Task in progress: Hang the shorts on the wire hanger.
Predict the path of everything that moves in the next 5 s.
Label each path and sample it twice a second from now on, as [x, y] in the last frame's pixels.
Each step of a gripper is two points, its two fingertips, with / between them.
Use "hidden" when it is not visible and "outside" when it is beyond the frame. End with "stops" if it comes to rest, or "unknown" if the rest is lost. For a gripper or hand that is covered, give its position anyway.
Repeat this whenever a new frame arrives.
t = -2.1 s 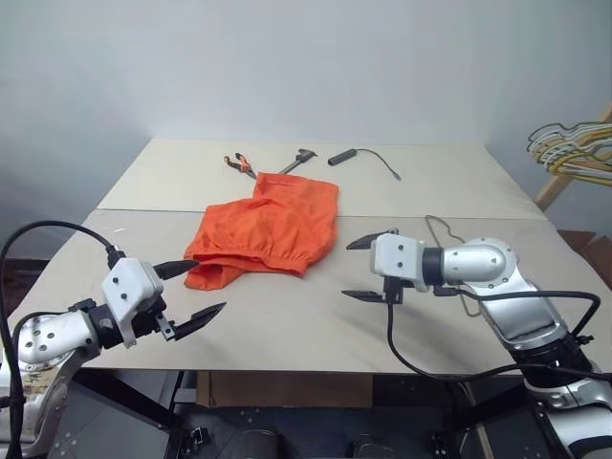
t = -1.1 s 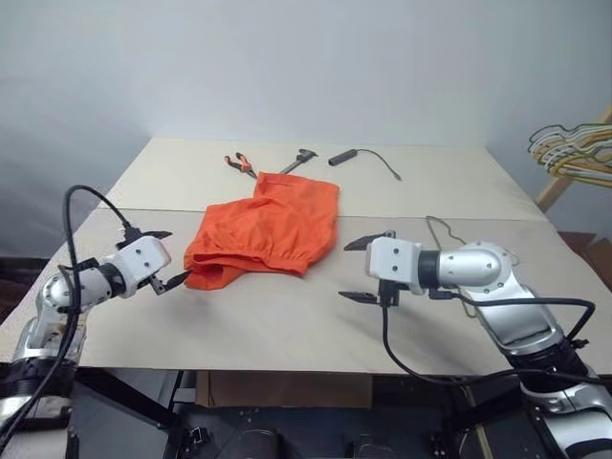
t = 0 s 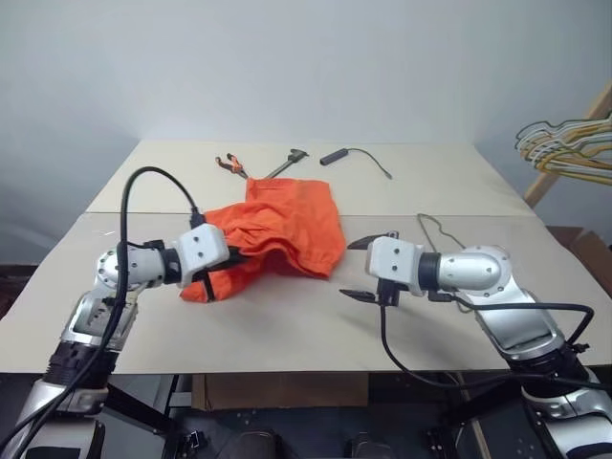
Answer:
orange shorts: [274, 236] [271, 243] [268, 245] [264, 248] [264, 250] [268, 253] [272, 256] [273, 259] [266, 260] [260, 276] [267, 269]
green wire hanger: [456, 259] [449, 256] [445, 254] [445, 254] [444, 254] [443, 254] [442, 254] [436, 257] [427, 253] stops
left gripper: [248, 254]/[250, 258] [266, 276]/[269, 298] [268, 288]/[274, 332] [202, 289]/[214, 328] [181, 287]/[196, 325] [193, 284]/[204, 322] [204, 281]/[213, 320] [209, 294]/[211, 316] [196, 304]/[198, 314] [179, 333]/[184, 340] [182, 312]/[186, 318]
right gripper: [346, 247]/[338, 290] [350, 246]/[344, 290] [350, 247]/[345, 292] [293, 267]/[289, 310] [276, 275]/[273, 310] [295, 284]/[295, 307] [315, 294]/[316, 303] [318, 293]/[320, 300] [321, 287]/[323, 292] [327, 308]/[330, 314] [332, 285]/[334, 293]

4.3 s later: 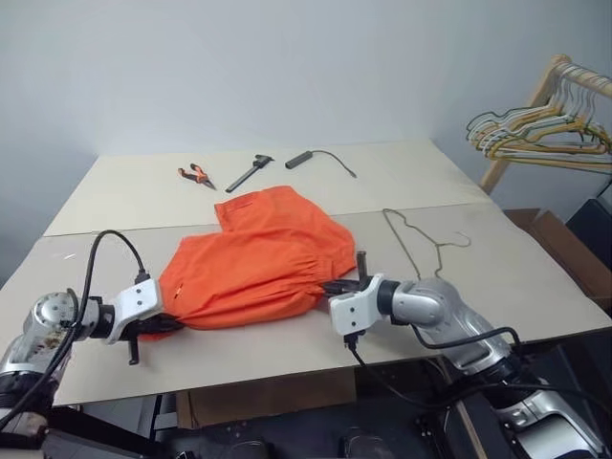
orange shorts: [256, 265] [265, 293] [270, 233] [258, 208] [245, 256] [241, 296] [240, 300] [235, 304] [227, 308] stops
green wire hanger: [423, 251] [424, 251] [429, 249] [417, 246] [411, 246] [417, 248] [420, 248] [417, 247] [407, 245] [403, 244] [401, 244]
left gripper: [180, 319]/[185, 326] [178, 354]/[182, 361] [189, 249]/[192, 254] [165, 215]/[167, 218] [153, 308]/[155, 311] [177, 356]/[183, 369] [208, 291]/[219, 325] [240, 253]/[252, 301] [257, 259]/[267, 308] [262, 265]/[271, 315] [265, 261]/[276, 311]
right gripper: [319, 285]/[322, 290] [338, 342]/[341, 350] [321, 200]/[322, 207] [318, 162]/[318, 168] [318, 256]/[320, 261] [338, 295]/[335, 304] [378, 244]/[361, 263] [412, 228]/[384, 250] [415, 251]/[388, 267] [406, 261]/[387, 272] [397, 266]/[391, 271]

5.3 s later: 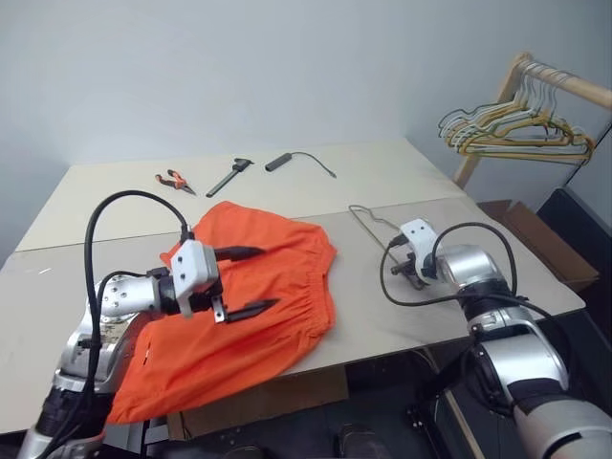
green wire hanger: [398, 243] [333, 131] [289, 137] [285, 140] [270, 133] [251, 121] [241, 113] [245, 119] [265, 135] [362, 186] [378, 255]
left gripper: [267, 251]/[280, 299] [254, 157]/[294, 149] [280, 142]/[284, 142] [266, 144]/[270, 144] [251, 139]/[254, 141] [218, 130]/[221, 133] [196, 123]/[200, 125] [201, 130]/[207, 132] [207, 157]/[217, 164] [238, 236]/[250, 277] [246, 259]/[249, 302]
right gripper: [394, 268]/[391, 271] [349, 198]/[346, 201] [318, 210]/[316, 213] [316, 213]/[313, 216] [324, 208]/[296, 241] [317, 224]/[305, 249] [302, 240]/[300, 259] [294, 246]/[290, 259] [300, 252]/[298, 256] [369, 270]/[367, 273] [388, 325]/[386, 328]

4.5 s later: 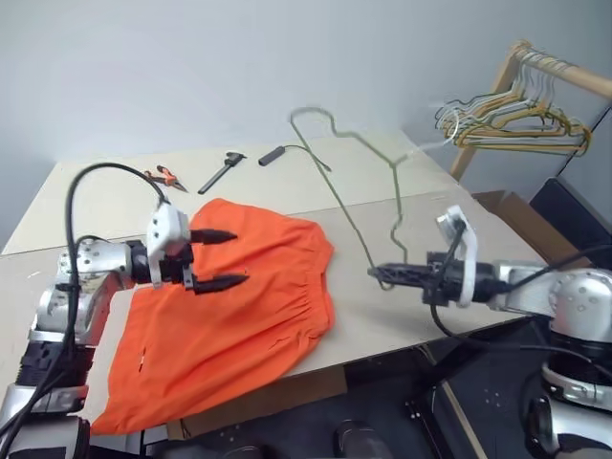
green wire hanger: [362, 186] [378, 255] [390, 308] [390, 302] [389, 295] [388, 292] [387, 293] [385, 294] [368, 295] [358, 275] [353, 258]
left gripper: [238, 236]/[250, 277] [246, 259]/[249, 302] [251, 277]/[248, 321] [251, 278]/[248, 322] [250, 280]/[247, 323] [249, 281]/[247, 324] [249, 283]/[247, 326] [249, 285]/[247, 328] [249, 283]/[247, 327] [256, 281]/[254, 326] [271, 276]/[268, 321]
right gripper: [369, 270]/[367, 273] [388, 325]/[386, 328] [403, 368]/[401, 371] [400, 360]/[398, 364] [397, 352]/[395, 356] [395, 350]/[393, 354] [394, 351]/[392, 354] [393, 351]/[391, 355] [385, 356]/[383, 360] [382, 333]/[380, 337] [378, 310]/[376, 313]

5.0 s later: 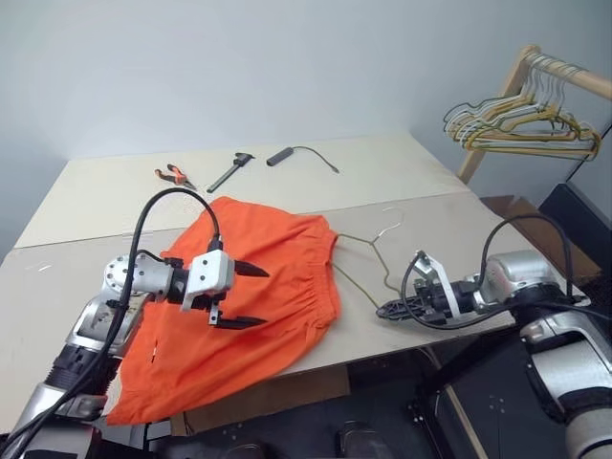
orange shorts: [229, 305] [232, 302] [235, 299] [233, 301] [229, 304] [227, 306] [226, 306] [221, 308] [223, 308] [236, 310] [253, 310]
green wire hanger: [353, 258] [339, 241] [324, 223] [310, 221] [298, 229] [295, 230] [294, 224] [294, 219] [293, 216] [282, 214] [277, 216]
left gripper: [271, 276]/[268, 321] [271, 232]/[267, 276] [271, 187]/[266, 230] [267, 190]/[263, 225] [256, 212]/[262, 227] [252, 213]/[259, 229] [248, 208]/[256, 224] [247, 205]/[255, 221] [246, 204]/[255, 219] [234, 203]/[242, 218] [227, 204]/[236, 221]
right gripper: [378, 310]/[376, 313] [371, 293]/[369, 296] [365, 276]/[363, 280] [357, 269]/[355, 272] [352, 268]/[350, 272] [351, 256]/[346, 269] [401, 236]/[378, 263] [343, 303]/[321, 312] [317, 305]/[309, 309] [337, 298]/[334, 302] [354, 284]/[352, 288]

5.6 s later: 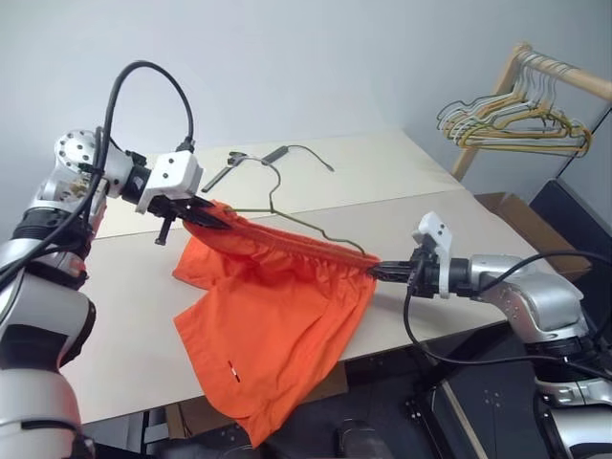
orange shorts: [274, 309] [278, 305] [282, 300] [282, 299] [282, 298] [283, 296] [289, 292] [311, 274] [346, 257] [433, 247] [488, 239]
green wire hanger: [274, 225] [274, 233] [276, 234] [277, 234] [278, 234] [281, 232] [291, 223] [332, 196] [391, 174] [515, 170] [585, 163]
left gripper: [221, 210]/[231, 229] [222, 216]/[231, 233] [226, 213]/[234, 229] [228, 212]/[235, 229] [229, 213]/[237, 229] [232, 213]/[240, 229] [232, 202]/[241, 220] [233, 162]/[249, 195] [236, 131]/[255, 176] [252, 134]/[269, 179] [266, 136]/[284, 179]
right gripper: [368, 269]/[366, 273] [366, 253]/[364, 257] [355, 241]/[353, 246] [346, 240]/[339, 255] [341, 235]/[330, 259] [336, 231]/[327, 250] [335, 241]/[331, 249] [366, 230]/[363, 236] [406, 219]/[403, 223] [478, 205]/[475, 208] [520, 193]/[517, 197]

